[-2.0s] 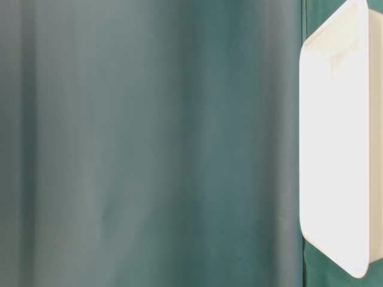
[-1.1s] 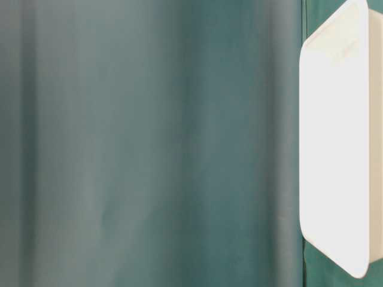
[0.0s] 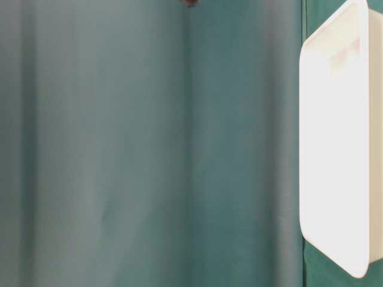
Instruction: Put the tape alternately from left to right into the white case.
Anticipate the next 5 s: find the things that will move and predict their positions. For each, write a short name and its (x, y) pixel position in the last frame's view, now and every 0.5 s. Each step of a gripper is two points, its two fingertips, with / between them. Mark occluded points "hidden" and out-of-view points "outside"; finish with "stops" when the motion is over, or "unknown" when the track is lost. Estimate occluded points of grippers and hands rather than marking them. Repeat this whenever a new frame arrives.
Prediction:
robot's left gripper: outside outside (284, 284)/outside (279, 285)/outside outside outside outside outside outside outside outside
robot's right gripper: outside/(197, 7) (231, 16)/(229, 36) (265, 46)/(260, 58) (269, 41)/(264, 57) outside/(288, 23) outside/(306, 15) outside/(379, 7) outside outside outside outside

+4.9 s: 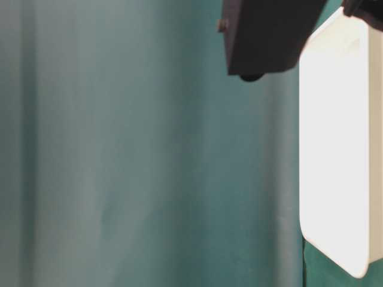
red tape roll: hidden hidden hidden hidden (372, 71) (346, 117) (312, 144) (289, 150) (287, 130) (304, 105) (315, 88)
robot's right gripper: outside outside outside outside outside (341, 110)/(337, 114) (305, 141)/(302, 142) (279, 155)/(277, 155) (279, 138)/(278, 137) (304, 109)/(302, 107) (311, 96)/(310, 94)

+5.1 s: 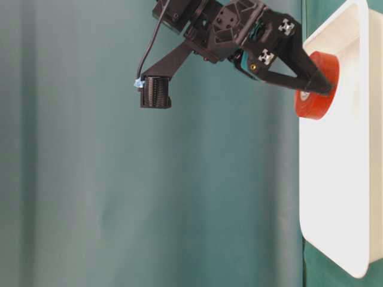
red tape roll: (317, 85) (358, 90) stops
robot's right gripper: (314, 93)/(312, 92) (322, 97)/(307, 87) (302, 100)/(289, 92) (284, 87)/(273, 91) (261, 54)/(255, 77) (250, 42)/(247, 70) (253, 42)/(249, 69) (258, 39)/(253, 67) (259, 38)/(254, 66) (261, 38)/(255, 66) (266, 38)/(259, 66)

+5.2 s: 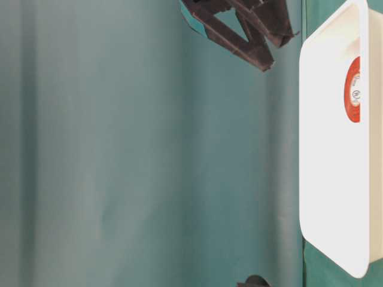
white tape roll: hidden hidden hidden (381, 280) (355, 256) (310, 216) (310, 208) (346, 200) (354, 196) stops
robot's left gripper: outside outside outside outside (330, 227)/(332, 228) (292, 206)/(293, 205) (300, 208)/(301, 206) (302, 210)/(306, 206) (302, 218)/(315, 205) (308, 214)/(324, 207) (305, 218)/(330, 230)

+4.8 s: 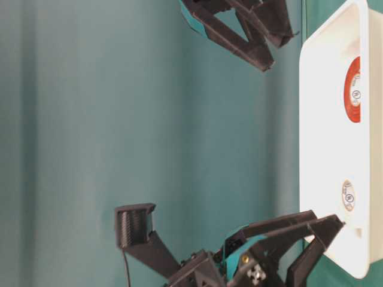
robot's left gripper: (309, 214)/(332, 220) (298, 227)/(325, 245) (285, 240)/(312, 267) (287, 241)/(314, 270) (287, 241)/(314, 270) (288, 242)/(315, 270) (291, 244)/(319, 274) (295, 247)/(324, 277) stops
robot's right gripper: (271, 38)/(264, 66) (271, 39)/(264, 66) (282, 39)/(272, 66) (298, 48)/(285, 74) outside/(353, 98) outside outside outside outside outside outside

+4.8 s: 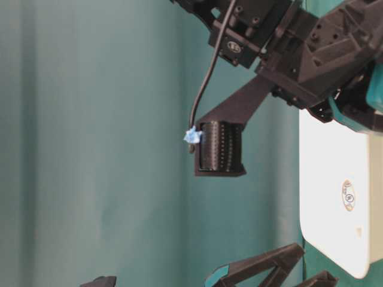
blue tape roll: hidden (382, 182) (360, 152) (332, 128) (306, 104) (305, 81) (308, 82) (327, 83) (339, 83) stops
robot's left gripper: (295, 247)/(324, 277) (295, 247)/(324, 277) (295, 247)/(324, 278) (299, 253)/(329, 284) (300, 253)/(330, 284) (299, 253)/(329, 284) (300, 253)/(330, 284) (300, 253)/(330, 284) (300, 253)/(331, 286) stops
robot's right gripper: outside outside (342, 149)/(342, 149) (312, 123)/(312, 123) (295, 103)/(295, 103) (295, 83)/(295, 83) (298, 83)/(298, 83) (301, 84)/(298, 80) (307, 88)/(295, 74) (303, 93)/(290, 83) (314, 81)/(297, 83)

